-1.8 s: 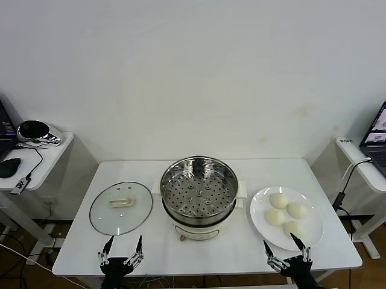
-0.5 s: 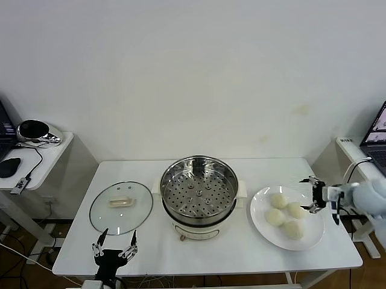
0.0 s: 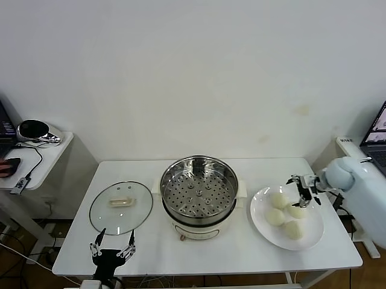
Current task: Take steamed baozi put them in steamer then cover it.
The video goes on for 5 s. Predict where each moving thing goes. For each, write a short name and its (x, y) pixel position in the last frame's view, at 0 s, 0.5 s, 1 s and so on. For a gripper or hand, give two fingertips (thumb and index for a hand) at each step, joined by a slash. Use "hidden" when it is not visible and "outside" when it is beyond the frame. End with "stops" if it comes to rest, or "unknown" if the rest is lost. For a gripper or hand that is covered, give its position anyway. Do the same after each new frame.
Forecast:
white baozi: (278, 200) (278, 200) (278, 200) (277, 194) (268, 173) (238, 173) (208, 172) (195, 172) stops
human hand: (0, 162)/(8, 161) (5, 158)/(16, 158) (5, 158)/(16, 158) (5, 158)/(16, 158) (5, 157)/(16, 159) (5, 158)/(16, 159) (5, 158)/(16, 158) (6, 157)/(16, 158) (7, 155)/(17, 156) stops
robot's left gripper: (107, 227)/(134, 229) (106, 227)/(134, 229) (106, 227)/(134, 228) (107, 226)/(135, 228) (108, 225)/(136, 227) (103, 226)/(132, 227) (100, 225)/(128, 226) (99, 224)/(128, 225) (99, 224)/(128, 224) (103, 220)/(132, 222) (104, 220)/(133, 223)
robot's right gripper: (284, 187)/(290, 206) (279, 189)/(286, 207) (280, 195)/(284, 206) (280, 185)/(283, 195) (265, 151)/(270, 161) (219, 147)/(226, 156) (194, 164)/(204, 170) (192, 170)/(202, 174) (189, 165)/(207, 173) (216, 154)/(232, 172) (267, 171)/(276, 194)

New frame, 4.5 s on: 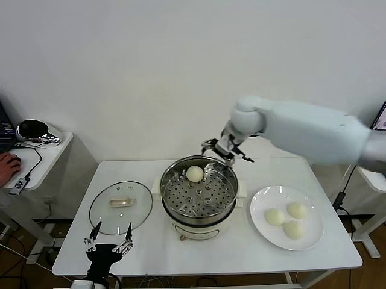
white baozi: (274, 217) (274, 217) (274, 217) (274, 217) (274, 216) (274, 216) (265, 184) (222, 164) (190, 174) (179, 188) (179, 189)
robot's right gripper: (216, 154)/(232, 172) (267, 171)/(276, 194) (282, 193)/(290, 215) (278, 203)/(286, 224) (274, 207)/(279, 225) (274, 209)/(278, 220) (264, 173)/(267, 186) (215, 155)/(218, 169) (187, 170)/(189, 183) (180, 182)/(181, 195) (187, 171)/(188, 192)

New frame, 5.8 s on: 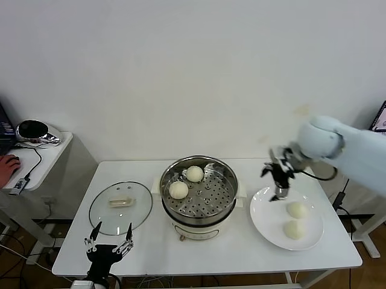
white baozi: (294, 229) (294, 229) (294, 229) (294, 229) (293, 221) (282, 209) (251, 205) (220, 201) (199, 200) (197, 207) (197, 207)
robot's right gripper: (269, 181)/(276, 204) (293, 206)/(302, 229) (298, 216)/(306, 238) (294, 221)/(300, 240) (294, 221)/(298, 234) (283, 180)/(287, 194) (230, 160)/(238, 173) (198, 181)/(210, 190) (192, 201)/(206, 206) (195, 189)/(218, 197) (246, 164)/(261, 183)

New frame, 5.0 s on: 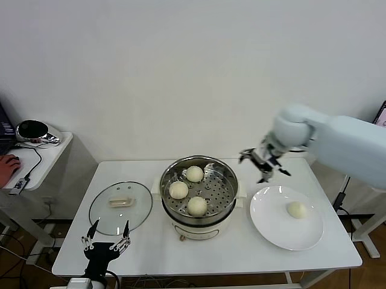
white baozi: (297, 210) (297, 210) (297, 210) (297, 210) (294, 194) (285, 173) (238, 158) (214, 172) (214, 184) stops
robot's right gripper: (246, 164)/(261, 183) (292, 180)/(300, 201) (304, 194)/(310, 215) (300, 203)/(305, 221) (300, 199)/(303, 209) (288, 165)/(290, 175) (241, 152)/(243, 164) (220, 167)/(222, 178) (219, 177)/(220, 192) (221, 165)/(223, 187) (218, 142)/(212, 166)

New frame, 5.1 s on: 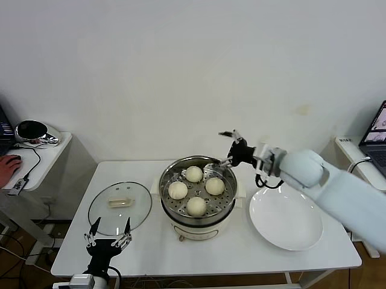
glass lid with cream handle: (121, 208) (121, 208) (121, 208) (121, 208) (121, 208) (120, 208) (116, 207) (103, 203) (120, 196) (145, 187) (169, 179)
robot's left gripper: (101, 216)/(130, 217) (91, 212)/(120, 217) (104, 204)/(115, 218) (106, 192)/(111, 207) (113, 186)/(116, 201) (113, 178)/(116, 192) (112, 182)/(114, 189) (103, 183)/(104, 185) (89, 162)/(90, 164) (122, 154)/(123, 156) (161, 152)/(162, 154)
robot's right gripper: (220, 134)/(209, 157) (271, 134)/(246, 147) (374, 184)/(339, 181) outside/(382, 199) outside outside outside outside/(379, 210) outside/(354, 206) (370, 207)/(336, 205) (357, 209)/(324, 210)

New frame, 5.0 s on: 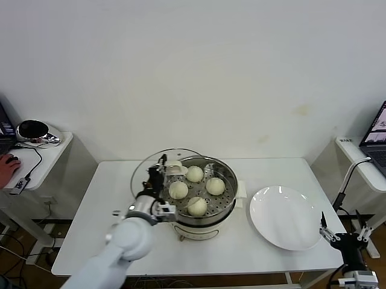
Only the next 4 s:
glass lid with cream handle: (169, 179) (195, 183) (198, 185) stops
robot's left gripper: (161, 152)/(162, 154) (189, 155)/(190, 157) (193, 158)/(194, 159) (196, 160)/(196, 162) (195, 161)/(195, 164) (186, 160)/(191, 173) (141, 180)/(166, 195) (102, 214)/(132, 215) (96, 226)/(124, 224)
robot's right gripper: (357, 209)/(324, 210) (353, 210)/(321, 211) (352, 211)/(320, 213) (352, 212)/(320, 213) (351, 213)/(319, 214) (349, 213)/(318, 215) (340, 212)/(309, 214) (310, 215)/(283, 220) (292, 221)/(267, 227)

